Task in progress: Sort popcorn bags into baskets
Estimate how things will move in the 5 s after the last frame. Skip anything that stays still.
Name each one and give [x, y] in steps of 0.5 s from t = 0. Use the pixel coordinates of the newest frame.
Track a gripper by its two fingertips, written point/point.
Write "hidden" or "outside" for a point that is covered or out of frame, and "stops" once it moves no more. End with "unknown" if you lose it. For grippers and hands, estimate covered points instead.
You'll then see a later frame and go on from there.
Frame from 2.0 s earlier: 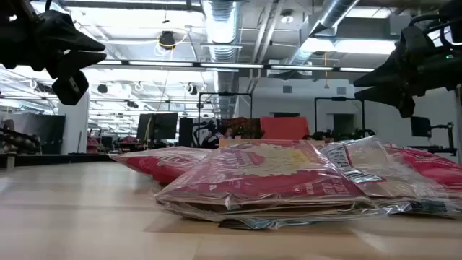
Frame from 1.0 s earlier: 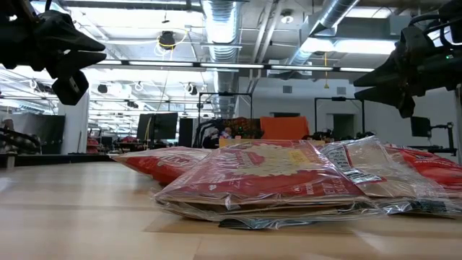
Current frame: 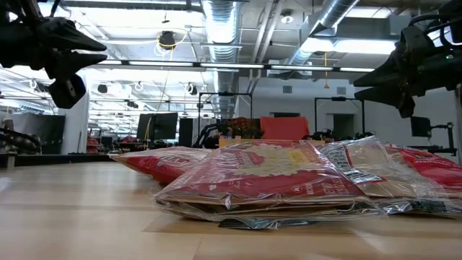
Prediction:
robot's left gripper: [107, 55]/[106, 49] [118, 72]/[118, 68] [109, 84]/[111, 79] [112, 85]/[116, 61] [114, 85]/[118, 57] [112, 87]/[117, 60] [111, 90]/[117, 64] [112, 89]/[117, 63] stops
robot's right gripper: [356, 86]/[357, 97] [355, 83]/[356, 95] [355, 82]/[357, 98] [360, 81]/[361, 100] [356, 80]/[357, 99] [355, 84]/[357, 102] [358, 28]/[353, 48] [403, 51]/[407, 68] [460, 54]/outside [436, 128]/outside [368, 170]/[404, 202]

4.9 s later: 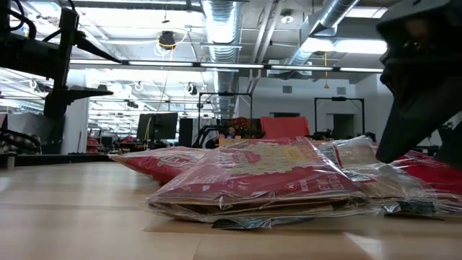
red and tan popcorn bag: [402, 177] [393, 156] [377, 133] [332, 100] [291, 91] [261, 118] [249, 136] [249, 143] hidden hidden hidden
red popcorn bag: [260, 183] [251, 184] [243, 186] [235, 192] [231, 195] stops
red popcorn bag: [177, 165] [156, 167] [140, 169] stops
robot's right gripper: [374, 164]/[411, 199] [376, 187]/[382, 192] [379, 99]/[380, 100] [342, 57]/[343, 59] [294, 81]/[295, 83] [268, 111]/[269, 112] [256, 133]/[257, 135] [249, 133]/[258, 142] [265, 118]/[272, 124] [339, 80]/[351, 96] [368, 130]/[396, 149]

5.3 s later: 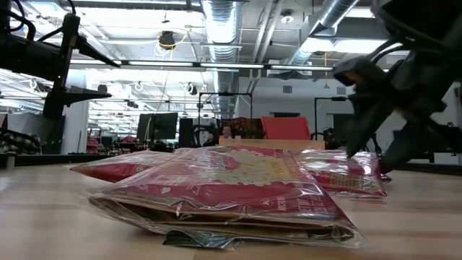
red popcorn bag: [334, 173] [335, 170] [334, 135] [324, 104] [307, 107] [293, 118] [288, 139] [289, 150] hidden hidden hidden
robot's right gripper: [350, 154]/[379, 174] [350, 160]/[352, 162] [366, 121]/[367, 121] [331, 86]/[331, 86] [321, 97]/[321, 97] [300, 103]/[300, 103] [296, 127]/[297, 128] [296, 123]/[304, 129] [321, 81]/[333, 92] [355, 114]/[378, 132] [330, 145]/[357, 169]

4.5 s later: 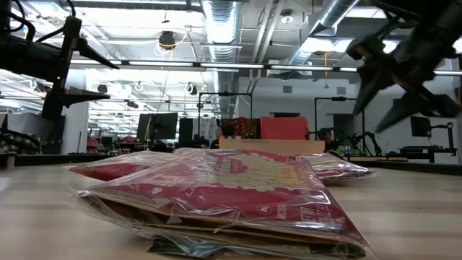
red popcorn bag: [319, 169] [314, 170] [310, 170] [292, 132] [272, 110] [256, 126] [247, 136] hidden hidden hidden hidden
robot's right gripper: [355, 114]/[378, 132] [330, 145]/[357, 169] [317, 173]/[329, 184] [296, 122]/[297, 123] [288, 94]/[288, 95] [267, 125]/[267, 125] [258, 139]/[262, 141] [258, 134]/[268, 142] [307, 92]/[316, 98] [357, 125]/[380, 136] [334, 161]/[358, 174]

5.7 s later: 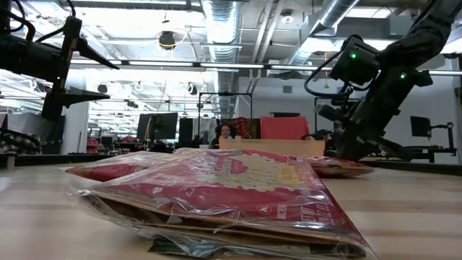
red popcorn bag: [332, 167] [310, 126] [297, 112] [297, 127] hidden hidden hidden hidden hidden hidden hidden
red popcorn bag: [202, 160] [202, 160] [202, 160] [202, 160] [202, 160] [202, 160] [202, 160] [202, 160] [205, 155] [219, 133] [233, 110]
red popcorn bag: [133, 170] [133, 170] [133, 170] [133, 170] [133, 170] [133, 170] [133, 170] [133, 170] [131, 170] [124, 172] [116, 174]
robot's left gripper: [111, 94]/[118, 68] [111, 94]/[118, 68] [111, 94]/[118, 68] [110, 95]/[117, 70] [109, 95]/[117, 70] [115, 89]/[119, 59] [112, 117]/[120, 87] [118, 117]/[126, 86] [120, 122]/[129, 91] stops
robot's right gripper: [338, 172]/[339, 173] [311, 114]/[311, 114] [303, 97]/[303, 97] [296, 128]/[296, 128] [292, 134]/[297, 137] [299, 92]/[309, 101] [290, 97]/[305, 114] [242, 142]/[260, 165] [217, 155]/[233, 175] [229, 164]/[231, 166] [242, 119]/[242, 120]

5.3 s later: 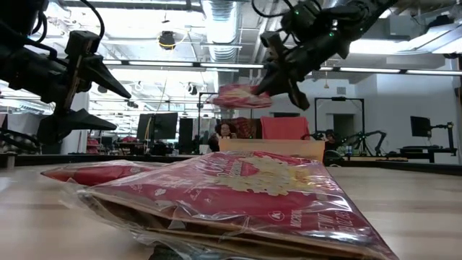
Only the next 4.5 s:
red popcorn bag: [242, 97] [260, 103] [267, 109] [256, 116] [251, 133] [251, 143] hidden hidden hidden hidden
robot's left gripper: [120, 123]/[131, 93] [121, 123]/[132, 93] [121, 122]/[133, 93] [121, 124]/[132, 94] [120, 124]/[132, 95] [120, 124]/[132, 95] [120, 124]/[132, 95] [123, 127]/[135, 98] [128, 144]/[143, 118] [145, 165]/[164, 142]
robot's right gripper: [253, 94]/[254, 95] [273, 101]/[274, 102] [280, 103]/[280, 104] [261, 107]/[262, 108] [258, 130]/[260, 132] [255, 131]/[259, 136] [263, 115]/[271, 124] [275, 80]/[283, 91] [242, 127]/[259, 146] [229, 151]/[247, 170]

